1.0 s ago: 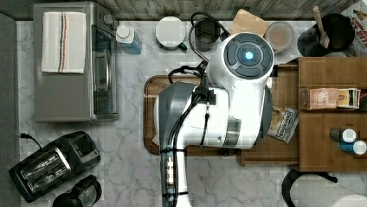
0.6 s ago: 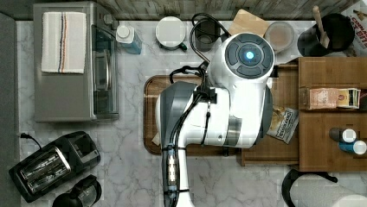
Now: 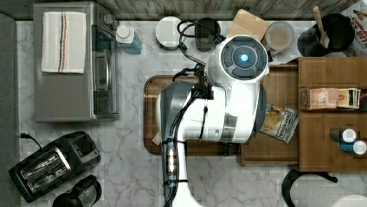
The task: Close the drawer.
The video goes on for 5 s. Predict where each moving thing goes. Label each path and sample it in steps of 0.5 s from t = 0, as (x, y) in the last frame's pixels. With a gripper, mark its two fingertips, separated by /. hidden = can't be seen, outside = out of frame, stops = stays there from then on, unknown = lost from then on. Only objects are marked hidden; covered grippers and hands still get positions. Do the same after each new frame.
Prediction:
wooden drawer with black handle: (271, 114) (271, 114) (271, 114) (271, 114) (271, 114) (271, 114) (271, 114) (281, 114) (300, 114) (320, 114) (325, 114)
gripper: (217, 83)/(211, 81) (221, 88)/(215, 87) (217, 100)/(213, 99) (212, 105)/(207, 105) (211, 101)/(206, 100) (209, 106)/(205, 105) (215, 112)/(211, 112) (231, 118)/(226, 119) (253, 117)/(249, 118) (277, 115)/(273, 115) (279, 114)/(274, 114)

